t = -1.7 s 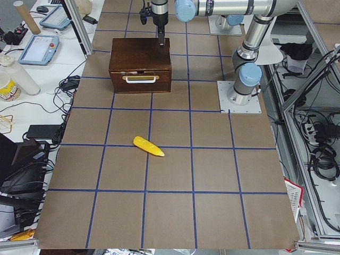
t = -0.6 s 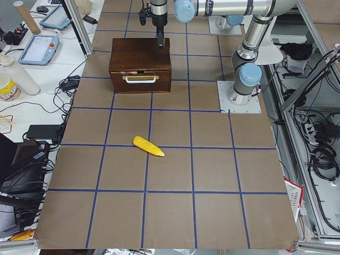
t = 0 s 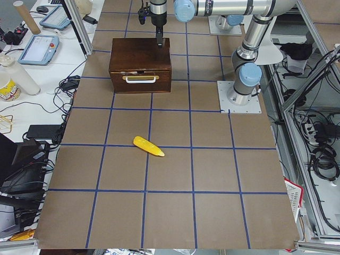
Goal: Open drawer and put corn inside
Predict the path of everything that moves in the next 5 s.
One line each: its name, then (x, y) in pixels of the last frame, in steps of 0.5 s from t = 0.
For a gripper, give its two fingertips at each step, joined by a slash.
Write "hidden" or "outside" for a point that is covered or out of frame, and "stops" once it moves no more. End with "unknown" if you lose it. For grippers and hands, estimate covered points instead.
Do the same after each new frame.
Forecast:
robot's left gripper: (160, 48)/(160, 38) (156, 49)/(156, 38) (151, 57)/(150, 45) (146, 75)/(146, 61) (142, 89)/(143, 74) (138, 94)/(140, 79) (138, 96)/(139, 81) (138, 95)/(138, 80) (140, 95)/(140, 80) (141, 96)/(141, 82) (140, 99)/(141, 84)

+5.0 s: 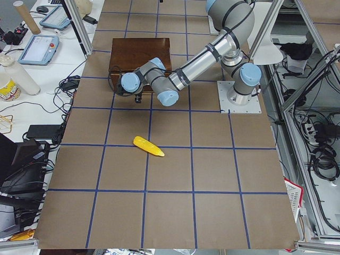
wooden drawer with white handle: (141, 74) (141, 77) (141, 79) (141, 81) (141, 83) (141, 85) (141, 86) stops
robot's left gripper: (140, 99)/(141, 84) (139, 100)/(140, 86) (139, 103)/(140, 88) (139, 104)/(140, 89) (139, 107)/(140, 92) (139, 110)/(140, 95) (138, 113)/(141, 98) (138, 116)/(141, 101) (138, 118)/(141, 103) (139, 133)/(145, 118) (140, 143)/(148, 129)

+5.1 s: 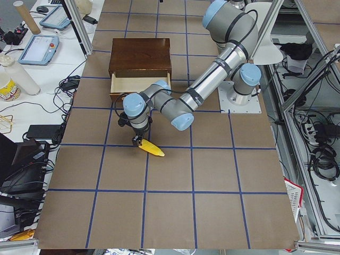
yellow corn cob: (148, 146) (148, 147) (147, 148) (147, 148) (139, 131) (134, 109) (130, 83) (132, 81) (134, 81) (136, 81) (137, 84)
robot's left gripper: (141, 144)/(149, 130) (141, 150)/(149, 136) (142, 151)/(149, 140) (143, 149)/(146, 145) (137, 138)/(139, 134) (130, 109)/(131, 105) (127, 86)/(127, 82) (128, 79)/(128, 76) (133, 82)/(133, 78) (134, 84)/(134, 81) (134, 87)/(134, 83)

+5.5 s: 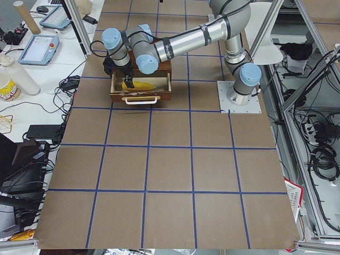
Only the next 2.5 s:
robot's left gripper: (132, 87)/(132, 74) (127, 77)/(127, 64) (131, 54)/(131, 43) (142, 45)/(144, 35) (152, 46)/(153, 36) (153, 47)/(155, 37)

